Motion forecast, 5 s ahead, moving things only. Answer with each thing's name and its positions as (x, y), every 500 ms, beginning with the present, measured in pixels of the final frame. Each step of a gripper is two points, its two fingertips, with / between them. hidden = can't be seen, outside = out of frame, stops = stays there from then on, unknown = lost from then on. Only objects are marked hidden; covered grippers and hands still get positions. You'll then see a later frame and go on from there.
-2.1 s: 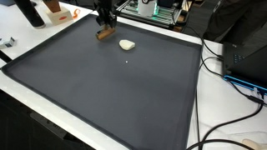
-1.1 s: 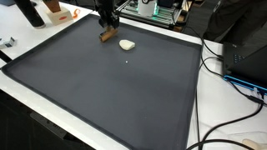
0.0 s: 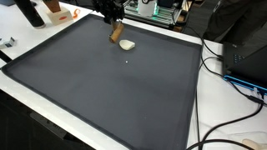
wooden hand roller: (116, 31) (119, 30) (122, 29) (126, 32) (130, 35) (131, 39) (133, 40) (134, 41) (134, 41) (135, 39) (134, 38)
gripper: (108, 20)/(116, 23) (110, 18)/(119, 17) (112, 18)/(120, 15) (115, 21)/(123, 17) (119, 26)/(126, 22) (121, 31)/(128, 26) (122, 34)/(129, 29) (123, 35)/(129, 30) (123, 36)/(129, 30) (124, 35)/(130, 29) (123, 33)/(129, 27)

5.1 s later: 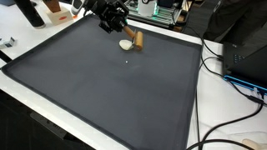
wooden hand roller: (134, 37) (130, 32) (125, 23) (121, 13) (117, 5) (117, 2) (118, 11) (120, 21) (120, 30) (121, 36) (125, 38)
gripper: (123, 32)/(129, 27) (117, 26)/(124, 20) (111, 12)/(118, 8) outside outside outside outside (114, 9)/(123, 6) (114, 19)/(121, 15) (117, 26)/(122, 22) (120, 30)/(125, 25)

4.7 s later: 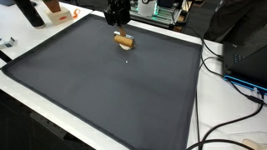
wooden hand roller: (123, 38) (125, 37) (127, 36) (129, 37) (129, 37) (128, 37) (126, 38) (125, 38) (122, 39) (120, 41) (119, 42)
gripper: (119, 28)/(124, 24) (120, 30)/(125, 25) (123, 29)/(127, 23) (126, 30)/(130, 24) (125, 31)/(129, 25) (124, 31)/(129, 25) (122, 30)/(127, 25) (120, 31)/(125, 25) (118, 31)/(124, 26) (114, 33)/(121, 29) (114, 34)/(120, 29)

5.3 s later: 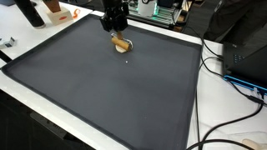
wooden hand roller: (121, 41) (123, 38) (125, 34) (125, 26) (121, 11) (120, 10) (113, 24) (109, 26) (106, 26) stops
gripper: (116, 33)/(122, 28) (120, 32)/(125, 26) (122, 31)/(126, 25) (116, 15)/(123, 10) outside outside (103, 9)/(113, 11) (100, 14)/(108, 20) (102, 13)/(108, 20) (105, 14)/(111, 21) (102, 14)/(107, 22)

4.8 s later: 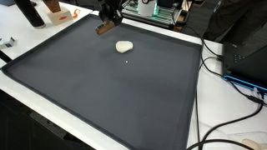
wooden hand roller: (105, 26) (103, 26) (104, 27) (105, 27) (105, 28) (105, 26) (105, 24) (108, 22) (115, 18) (120, 20) (134, 27)
gripper: (103, 14)/(109, 22) (101, 14)/(107, 22) (103, 15)/(108, 23) (105, 15)/(110, 23) (104, 15)/(110, 23) (106, 15)/(112, 23) (105, 10)/(112, 18) (105, 5)/(115, 11) (110, 1)/(120, 3) (112, 1)/(123, 1) (126, 13)/(136, 10)

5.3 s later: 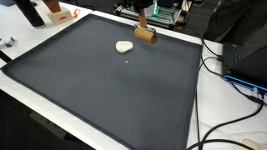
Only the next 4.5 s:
wooden hand roller: (145, 30) (149, 29) (152, 31) (152, 35) (150, 36) (149, 35) (147, 35) (145, 36) (144, 36) (143, 36)
gripper: (138, 16)/(146, 12) (145, 17)/(152, 11) (144, 22)/(151, 16) (143, 27)/(149, 21) (141, 29)/(147, 22) (140, 28)/(146, 22) (138, 28)/(144, 22) (136, 29)/(143, 24) (134, 30)/(141, 25) (133, 30)/(140, 25)

